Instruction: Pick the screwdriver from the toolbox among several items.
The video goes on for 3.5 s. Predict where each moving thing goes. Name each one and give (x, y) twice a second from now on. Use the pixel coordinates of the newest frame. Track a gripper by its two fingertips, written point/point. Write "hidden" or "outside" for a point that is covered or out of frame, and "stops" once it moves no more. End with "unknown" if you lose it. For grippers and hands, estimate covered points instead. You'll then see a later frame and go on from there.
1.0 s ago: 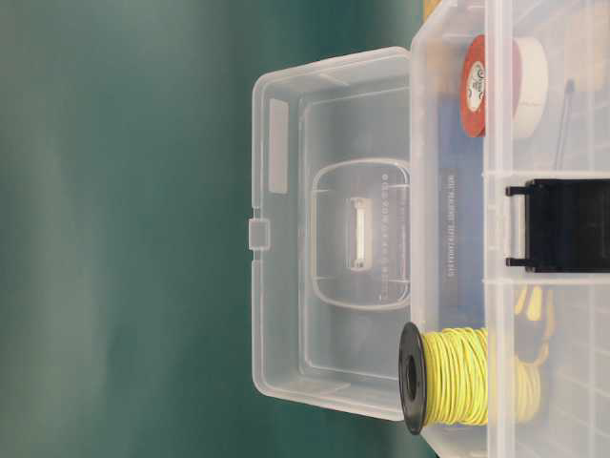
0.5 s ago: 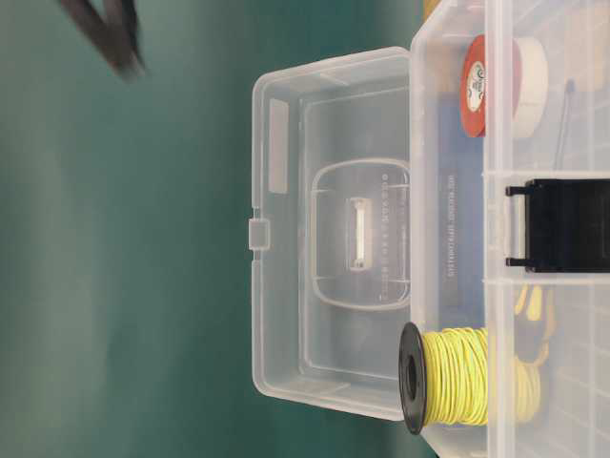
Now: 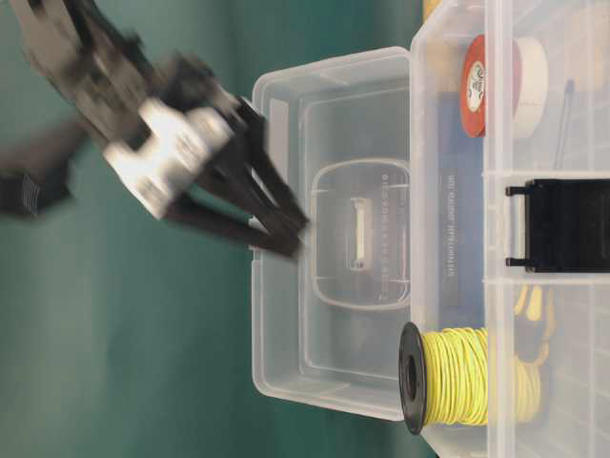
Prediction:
black and yellow screwdriver: (541, 258) (541, 258) (541, 256) (393, 225) (419, 232) hidden hidden hidden
black robot gripper: (298, 260)/(310, 227) (496, 302)/(480, 267) (540, 321)/(527, 295) (390, 284)/(389, 262) (418, 306)/(417, 283) (473, 330)/(463, 307) (468, 329)/(449, 308) (463, 328)/(436, 309)

